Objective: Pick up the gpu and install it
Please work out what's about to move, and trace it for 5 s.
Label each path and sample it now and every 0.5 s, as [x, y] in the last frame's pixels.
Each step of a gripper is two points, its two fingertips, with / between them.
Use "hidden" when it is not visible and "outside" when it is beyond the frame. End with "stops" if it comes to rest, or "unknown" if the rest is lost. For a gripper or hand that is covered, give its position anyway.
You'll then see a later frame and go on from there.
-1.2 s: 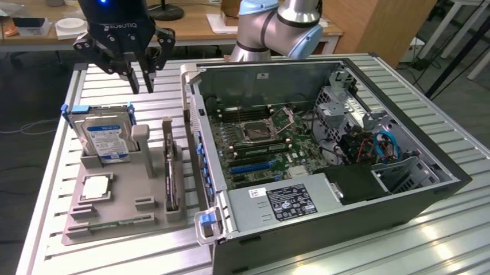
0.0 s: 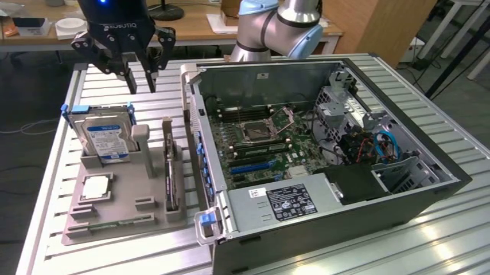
gripper: [153, 89]/[135, 91] [154, 89]/[134, 91] [155, 89]/[133, 91] [155, 89]/[133, 91] [155, 89]/[133, 91] [155, 92]/[133, 94] [156, 103]/[134, 105] [160, 114]/[137, 116] [165, 124]/[142, 126] [164, 130]/[142, 132] [163, 132]/[139, 133]

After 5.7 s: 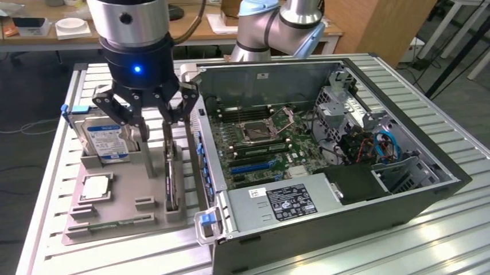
gripper: [169, 136]/[147, 138] [173, 140]/[151, 142] [174, 147]/[152, 150] [175, 157]/[153, 160] [176, 161]/[154, 164] [176, 161]/[154, 164] [175, 162]/[154, 164] [180, 164]/[159, 167] [179, 167]/[158, 170] stops

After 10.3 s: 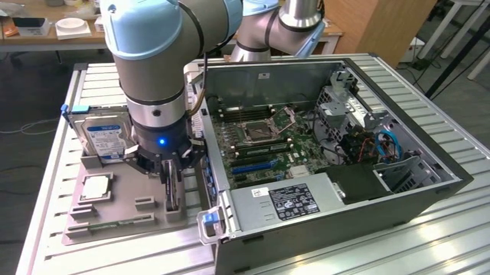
graphics card: [171, 174] [171, 174] [171, 174] [171, 174] [171, 174] [171, 174] [171, 174] [169, 168] [167, 161] [165, 153] [164, 144]
gripper: [180, 178]/[165, 180] [179, 178]/[165, 180] [178, 178]/[163, 180] [178, 178]/[164, 180] [176, 179]/[166, 180] [175, 179]/[166, 180] [175, 178]/[166, 179] [174, 171]/[165, 172] [173, 164]/[163, 165] [172, 156]/[162, 157] [170, 147]/[160, 149]

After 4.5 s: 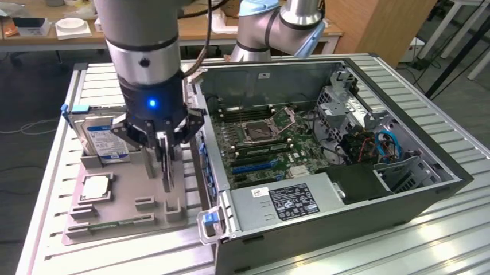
graphics card: [165, 153] [164, 144] [163, 135] [161, 126] [160, 117] [162, 112] [164, 108] [167, 103] [172, 99] [187, 99] [203, 98]
gripper: [172, 156]/[162, 157] [170, 147]/[160, 149] [169, 138]/[158, 139] [167, 129]/[156, 130] [166, 118]/[154, 119] [164, 106]/[151, 107] [162, 98]/[150, 98] [164, 98]/[152, 99] [180, 98]/[168, 99] [195, 98]/[184, 99] [211, 98]/[200, 98]

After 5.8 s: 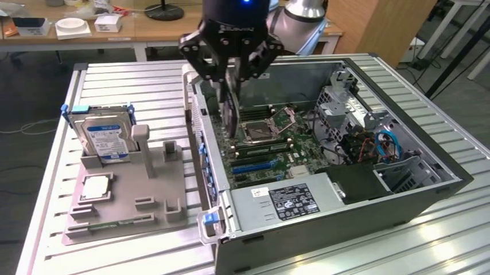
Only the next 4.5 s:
graphics card: [228, 97] [241, 98] [254, 99] [266, 99] [271, 100] [276, 100] [281, 101] [282, 101] stops
gripper: [235, 98]/[224, 99] [249, 99]/[239, 100] [262, 99]/[252, 100] [275, 100]/[265, 100] [284, 100]/[275, 100] [284, 100]/[275, 101] [286, 100]/[277, 101] [288, 101]/[279, 102] [289, 101]/[281, 102] [291, 101]/[283, 103]

